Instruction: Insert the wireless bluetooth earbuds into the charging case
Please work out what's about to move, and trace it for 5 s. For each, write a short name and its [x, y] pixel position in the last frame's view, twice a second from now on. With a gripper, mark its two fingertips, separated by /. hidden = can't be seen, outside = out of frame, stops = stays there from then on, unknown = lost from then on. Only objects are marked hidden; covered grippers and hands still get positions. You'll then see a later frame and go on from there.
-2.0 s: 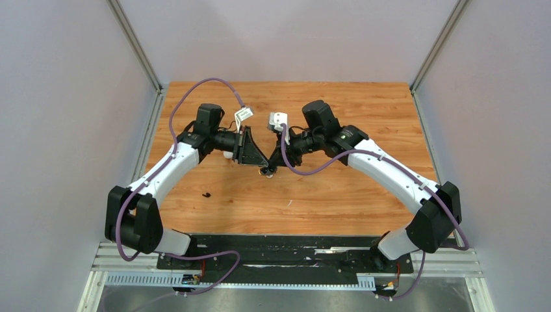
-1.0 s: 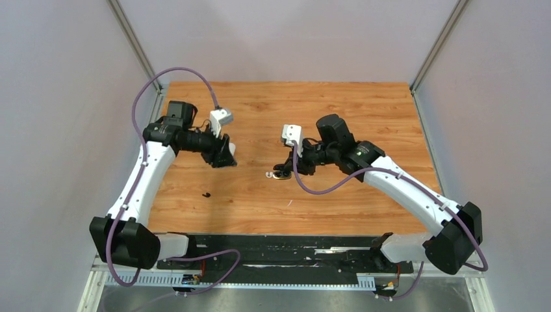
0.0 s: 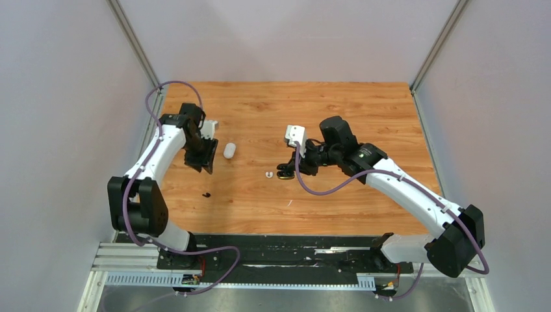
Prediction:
black charging case: [285, 172] [285, 172] [284, 172] [286, 171] [292, 165] [302, 158] [305, 158] [303, 162] stops
black earbud: [207, 195] [207, 195] [207, 195] [220, 194] [244, 195] [254, 197] [252, 190] stops
robot's left gripper: [202, 171]/[212, 173] [207, 192]/[215, 190] [206, 197]/[213, 195] [213, 190]/[213, 190] [249, 196]/[249, 196] [250, 194]/[253, 197] [238, 176]/[247, 182] [245, 182]/[254, 181] [250, 188]/[256, 186] stops
robot's right gripper: [288, 168]/[289, 165] [287, 168]/[288, 165] [287, 169]/[288, 166] [288, 167]/[289, 164] [296, 160]/[297, 157] [308, 153]/[309, 150] [309, 154]/[310, 151] [306, 159]/[308, 156] stops

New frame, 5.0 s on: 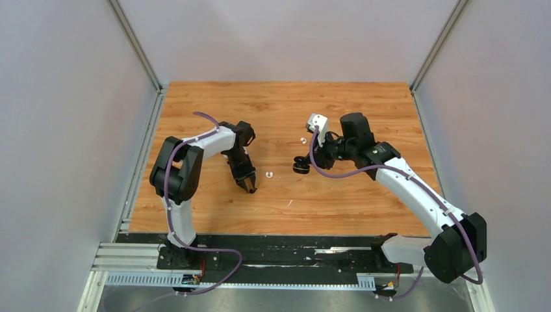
black charging case: [301, 165] [301, 165] [302, 167] [303, 172] [304, 174] [306, 174] [306, 174] [306, 173] [309, 170] [314, 169] [317, 171]
black earbud: [252, 190] [252, 190] [253, 188] [254, 185] [254, 185] [254, 185] [255, 184] [260, 175] stops
robot's left gripper: [249, 191]/[254, 189] [251, 192]/[254, 191] [251, 188]/[251, 188] [243, 175]/[250, 175] [249, 189]/[255, 186] [251, 189]/[256, 186] [253, 187]/[253, 187] [250, 182]/[250, 182] [248, 176]/[252, 178] [251, 168]/[261, 170] [256, 170]/[264, 171]
robot's right gripper: [305, 160]/[306, 158] [305, 161]/[306, 158] [305, 163]/[307, 160] [306, 167]/[307, 164] [308, 170]/[309, 167] [309, 169]/[310, 167] [308, 170]/[310, 167] [309, 169]/[310, 167] [313, 165]/[315, 163] [318, 165]/[320, 163] [321, 166]/[323, 164]

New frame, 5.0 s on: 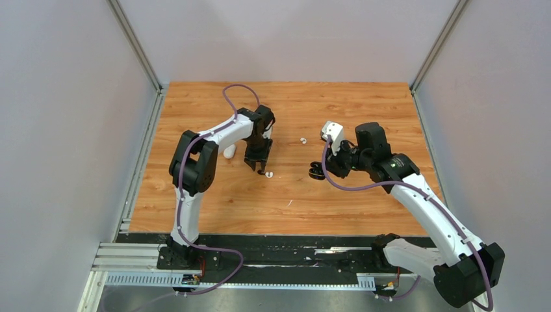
black charging case: [317, 171] [317, 172] [317, 172] [318, 173] [317, 173] [317, 174] [309, 173] [297, 158] [289, 148] [285, 144] [283, 144]
black earbud: [261, 172] [261, 172] [261, 172] [261, 172] [260, 173] [258, 173] [258, 138] hidden [274, 138] [275, 139] [277, 141]
robot's left gripper: [256, 169]/[264, 170] [256, 172]/[262, 172] [256, 173]/[262, 174] [257, 170]/[262, 170] [258, 172]/[260, 172] [256, 171]/[258, 171] [255, 130]/[257, 132] [268, 131]/[269, 133] [274, 139]/[274, 140] [277, 141]/[277, 142] [278, 143]/[278, 144]
robot's right gripper: [321, 167]/[323, 164] [321, 167]/[323, 165] [321, 167]/[323, 165] [322, 168]/[323, 166] [322, 169]/[323, 167] [321, 170]/[323, 167] [314, 170]/[315, 168] [297, 153]/[298, 151] [290, 142]/[292, 140] stops

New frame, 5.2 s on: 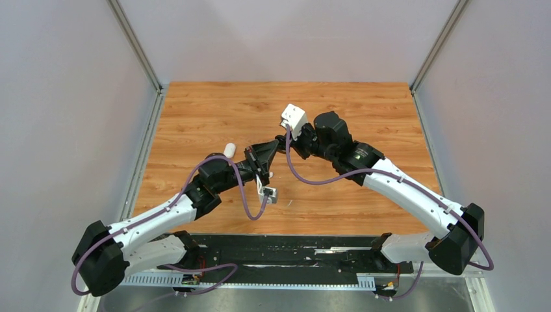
black charging case: [282, 144] [282, 144] [282, 144] [282, 145] [283, 145] [282, 144] [282, 143] [305, 138] [339, 133] [347, 136] [343, 140]
black earbud: [278, 142] [279, 141] [279, 140] [278, 142] [280, 141] [279, 142] [277, 151] [293, 129] [307, 108] stops
robot's left gripper: [279, 143]/[279, 145] [278, 140]/[278, 142] [278, 141]/[278, 143] [277, 145]/[277, 146] [278, 142]/[278, 143] [278, 139]/[278, 142] [275, 137]/[275, 143] [253, 106]/[260, 119] [271, 118]/[281, 124] [296, 111]/[306, 113] [301, 105]/[311, 105]
robot's right gripper: [286, 141]/[288, 138] [286, 141]/[288, 138] [286, 141]/[288, 138] [285, 142]/[287, 139] [286, 142]/[288, 139] [286, 140]/[288, 137] [286, 140]/[288, 137] [298, 138]/[300, 136] [348, 128]/[351, 127] [354, 135]/[357, 135] [350, 137]/[353, 137]

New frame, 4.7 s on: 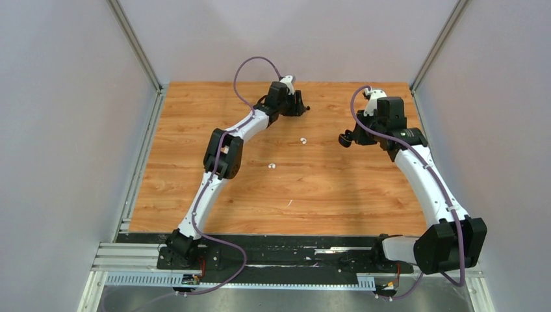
black charging case: [345, 139] [343, 140] [343, 140] [344, 140] [347, 139] [350, 138] [353, 137] [354, 137] [354, 137] [356, 138] [358, 139]
black earbud: [307, 108] [307, 108] hidden hidden [319, 117] [324, 143] [327, 171] hidden hidden hidden [323, 166]
robot's left gripper: [296, 109]/[306, 110] [304, 105]/[314, 105] [307, 104]/[314, 103] [312, 107]/[316, 106] [321, 113]/[321, 113] [328, 139]/[328, 139] [319, 152]/[326, 156] [315, 167]/[326, 170] [324, 175]/[332, 176] [320, 170]/[325, 170] [308, 159]/[314, 162]
robot's right gripper: [353, 136]/[356, 135] [350, 137]/[353, 137] [351, 137]/[353, 137] [352, 137]/[355, 137] [355, 136]/[358, 136] [358, 134]/[360, 135] [362, 135]/[365, 135] [363, 134]/[366, 134] [363, 136]/[366, 136] [366, 135]/[368, 136] [367, 137]/[370, 137]

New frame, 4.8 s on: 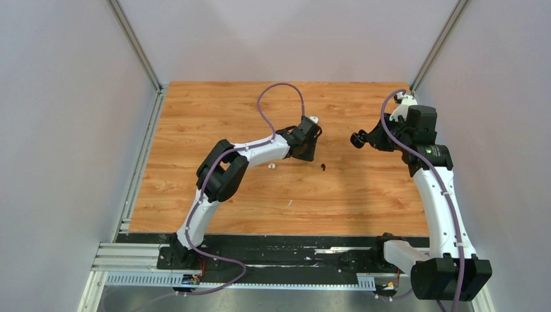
black charging case: [358, 139] [359, 140] [360, 141] [362, 142] [362, 143] [363, 143] [365, 143] [335, 149] [293, 147] [282, 137] [278, 132]
black earbud: [323, 166] [323, 166] [323, 166] [323, 166] [323, 166] [323, 167] [320, 170] hidden [282, 132] [276, 127] [275, 127]
robot's left gripper: [306, 157]/[312, 158] [318, 163]/[321, 171] [327, 159]/[326, 166] [326, 160]/[324, 167] [325, 161]/[323, 168] [326, 165]/[323, 170] [321, 168]/[321, 169] [300, 135]/[300, 136] [281, 130]/[281, 131] [272, 127]/[272, 127] [273, 128]/[273, 129]
robot's right gripper: [367, 137]/[369, 137] [368, 139]/[371, 139] [369, 139]/[372, 140] [371, 140]/[374, 141] [371, 141]/[374, 141] [372, 141]/[375, 142] [373, 141]/[376, 141] [343, 144]/[346, 144] [298, 141]/[300, 140] [289, 130]/[291, 128] [283, 127]/[285, 124]

